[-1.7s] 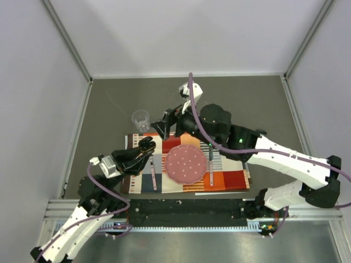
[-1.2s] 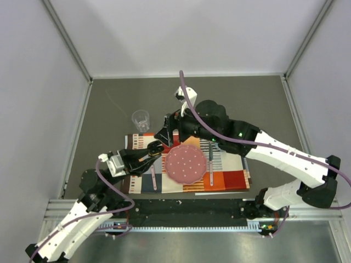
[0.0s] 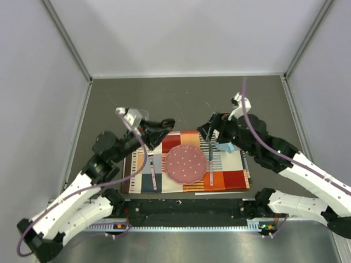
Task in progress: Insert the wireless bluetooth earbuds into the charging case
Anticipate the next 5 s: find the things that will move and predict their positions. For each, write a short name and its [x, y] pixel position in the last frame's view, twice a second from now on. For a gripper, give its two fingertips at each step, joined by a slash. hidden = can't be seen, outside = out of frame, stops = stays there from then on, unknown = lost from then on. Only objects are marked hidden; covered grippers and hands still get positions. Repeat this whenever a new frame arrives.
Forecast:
black earbud case with gold trim: [168, 123] [186, 117] [192, 110] [191, 114] [189, 120] [186, 121] stops
robot's left gripper: [168, 125]/[171, 128] [190, 119]/[193, 120] [192, 109]/[195, 108] [191, 120]/[194, 119] [189, 122]/[192, 121] [185, 123]/[189, 121] [179, 122]/[186, 120] [173, 115]/[181, 114] [159, 106]/[169, 109] [139, 121]/[154, 125] [131, 127]/[146, 129]
robot's right gripper: [198, 128]/[215, 127] [217, 127]/[234, 127] [223, 129]/[239, 130] [223, 132]/[240, 132] [224, 133]/[241, 133] [221, 136]/[239, 134] [229, 129]/[249, 130] [243, 125]/[260, 135] [249, 120]/[259, 137] [259, 118]/[267, 134] [259, 124]/[265, 138]

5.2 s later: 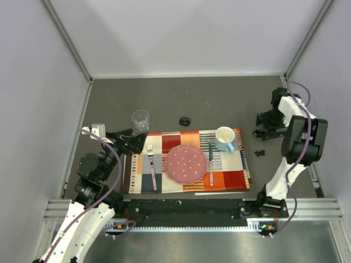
black oval earbud case: [260, 133] [260, 133] [260, 133] [261, 124] [245, 114] [208, 121] [202, 122] [202, 122] [203, 122] [194, 124] [182, 127]
robot's left gripper: [132, 129]/[146, 131] [130, 130]/[144, 132] [137, 129]/[149, 134] [134, 132]/[148, 133] [137, 131]/[152, 131] [135, 127]/[151, 124] [120, 127]/[139, 120] [106, 130]/[127, 123] [125, 125]/[135, 122] [154, 123]/[166, 128] [169, 120]/[181, 131]
robot's right gripper: [258, 127]/[263, 141] [260, 131]/[263, 142] [260, 135]/[261, 138] [259, 127]/[260, 133] [251, 104]/[253, 109] [208, 114]/[211, 118] [200, 118]/[203, 122] [202, 116]/[206, 120] [204, 116]/[208, 121] [191, 122]/[194, 127] [181, 122]/[183, 128]

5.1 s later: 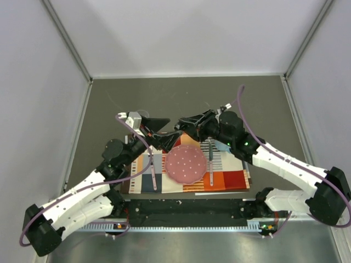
robot's left gripper: [169, 119]/[181, 131] [178, 125]/[185, 130] [179, 123]/[183, 126] [178, 124]/[181, 127] [177, 128]/[181, 131] [177, 126]/[181, 130] [178, 128]/[181, 132] [180, 129]/[183, 133] [179, 128]/[183, 133] [160, 123]/[176, 130] [153, 121]/[170, 127]
robot's right gripper: [180, 121]/[181, 127] [179, 121]/[180, 127] [179, 119]/[180, 125] [175, 121]/[178, 130] [178, 126]/[180, 131] [180, 126]/[180, 129] [179, 126]/[180, 130] [179, 125]/[180, 130] [181, 124]/[182, 128] [187, 120]/[189, 124] [188, 121]/[190, 125]

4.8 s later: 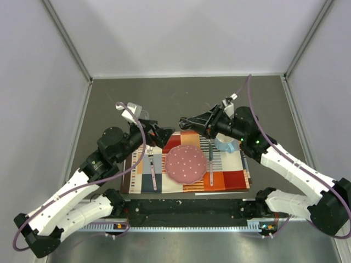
black oval earbud case: [186, 124] [186, 125] [185, 123] [183, 123] [180, 125] [178, 126] [177, 126] [177, 127] [177, 127] [175, 132] [172, 138]
robot's left gripper: [157, 122]/[173, 128] [144, 121]/[161, 124] [131, 124]/[146, 122] [162, 123]/[174, 133] [174, 123]/[184, 136] [179, 124]/[182, 129] [180, 124]/[183, 127] [181, 123]/[185, 129] [181, 124]/[184, 128] [174, 132]/[177, 137] [173, 136]/[176, 141]
robot's right gripper: [188, 121]/[190, 125] [189, 121]/[190, 125] [189, 120]/[190, 124] [186, 119]/[186, 124] [181, 122]/[182, 127] [180, 123]/[180, 128] [178, 124]/[178, 129] [178, 123]/[178, 129] [178, 124]/[178, 129] [179, 127]/[184, 131] [183, 141]/[188, 139]

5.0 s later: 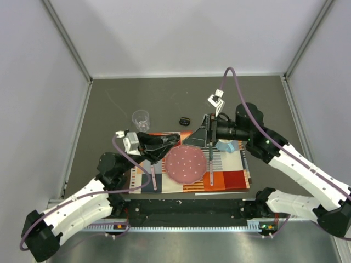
robot's right gripper: [183, 142]/[188, 139] [178, 143]/[184, 141] [177, 141]/[182, 140] [176, 131]/[181, 132] [178, 138]/[182, 138] [177, 140]/[180, 140] [175, 134]/[176, 136] [174, 133]/[176, 135] [174, 133]/[175, 137] [172, 137]/[172, 140] [173, 136]/[172, 140]

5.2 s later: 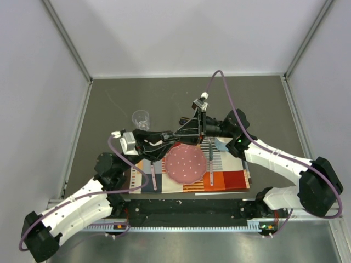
robot's left gripper: [171, 131]/[175, 140] [172, 133]/[175, 138] [171, 131]/[175, 138] [172, 132]/[175, 138] [173, 132]/[175, 138] [169, 133]/[172, 137] [170, 132]/[172, 138] [170, 134]/[173, 140] [173, 139]/[176, 145] [169, 135]/[172, 141] [170, 136]/[173, 142]

